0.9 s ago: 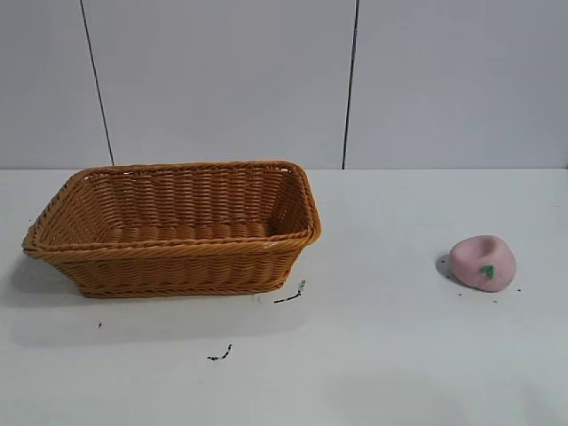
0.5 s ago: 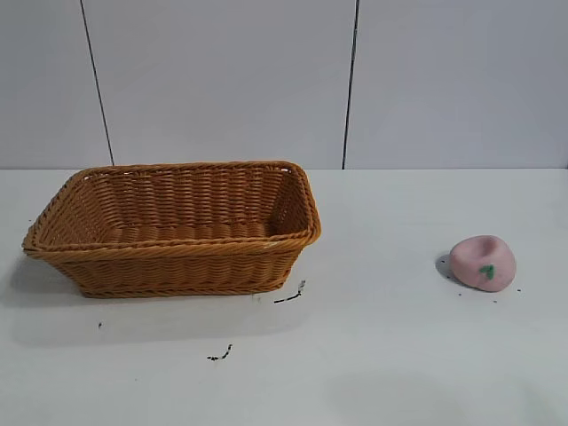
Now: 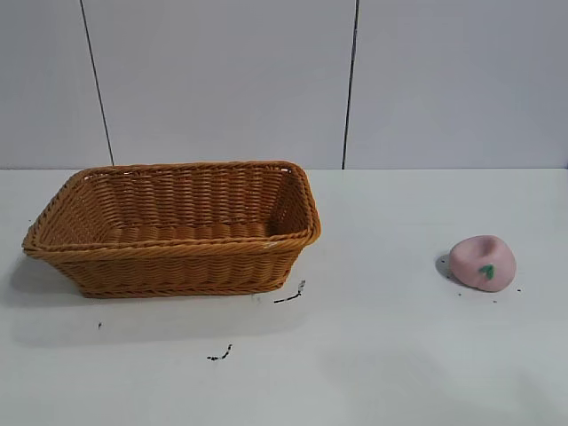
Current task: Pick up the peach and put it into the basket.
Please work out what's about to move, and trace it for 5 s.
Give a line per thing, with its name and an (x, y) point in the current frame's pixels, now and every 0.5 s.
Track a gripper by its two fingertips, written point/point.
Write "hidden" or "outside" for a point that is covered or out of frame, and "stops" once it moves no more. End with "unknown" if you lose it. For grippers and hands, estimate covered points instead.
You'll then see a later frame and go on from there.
pink peach with green leaf: (483, 263) (483, 263) (483, 263) (483, 263) (484, 263) (488, 252) (501, 128) (374, 50) (229, 128) (196, 190) (200, 219)
black robot gripper: outside outside (500, 158)/(566, 156) (472, 222)/(553, 219) (455, 257)/(530, 256) (468, 255)/(495, 260) (487, 129)/(491, 136) (360, 51)/(363, 57) (219, 129)/(222, 135) (186, 197)/(188, 204) (160, 173)/(215, 165)

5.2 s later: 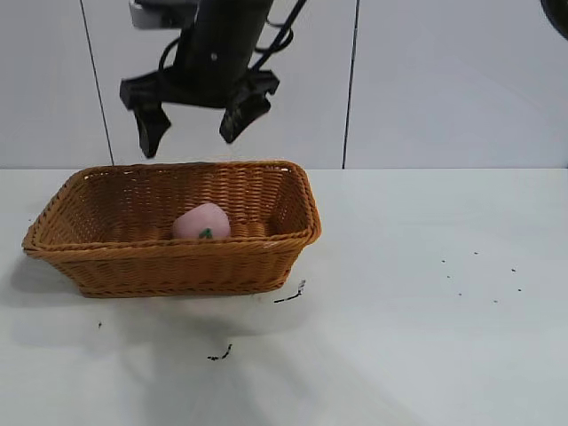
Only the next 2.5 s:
black robot gripper: (149, 157)/(227, 142) (269, 77)/(341, 71) (421, 73)/(494, 71) (452, 53)/(533, 54) outside outside

